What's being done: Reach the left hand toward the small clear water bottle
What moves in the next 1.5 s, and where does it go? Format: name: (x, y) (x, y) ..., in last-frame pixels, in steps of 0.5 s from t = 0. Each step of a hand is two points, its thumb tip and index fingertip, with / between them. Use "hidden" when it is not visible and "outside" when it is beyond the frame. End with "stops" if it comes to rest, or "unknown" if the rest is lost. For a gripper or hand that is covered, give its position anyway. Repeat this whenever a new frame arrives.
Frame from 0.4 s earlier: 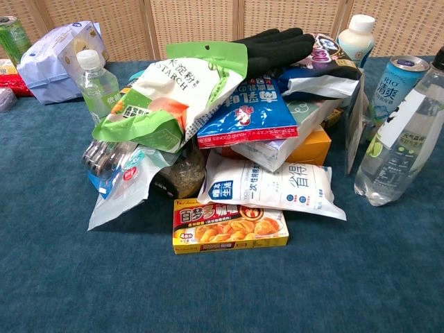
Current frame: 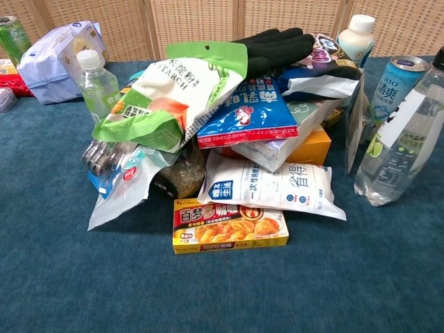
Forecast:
small clear water bottle with green label: (101, 94) (101, 94) (101, 94) (100, 84)
left robot hand: outside (52, 114)/(46, 46) (88, 110)/(78, 49) (104, 93)/(91, 47)

